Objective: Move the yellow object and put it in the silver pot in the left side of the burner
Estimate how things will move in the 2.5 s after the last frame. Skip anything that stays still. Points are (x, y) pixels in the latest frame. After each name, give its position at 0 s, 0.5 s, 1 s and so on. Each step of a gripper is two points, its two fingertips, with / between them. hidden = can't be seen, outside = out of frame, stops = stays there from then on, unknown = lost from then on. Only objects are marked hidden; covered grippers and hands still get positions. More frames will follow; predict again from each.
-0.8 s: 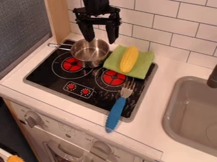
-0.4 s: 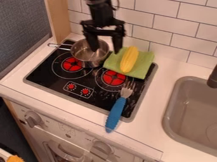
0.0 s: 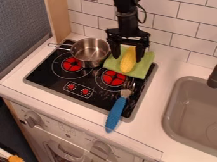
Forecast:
yellow corn cob: (129, 60) (128, 51) (126, 42) (97, 31) (95, 48) (94, 49)
black robot gripper: (116, 58)/(138, 62) (117, 53)/(137, 56) (118, 48)/(135, 50) (88, 37)/(106, 39) (86, 47)/(103, 50) (85, 47)/(105, 50)

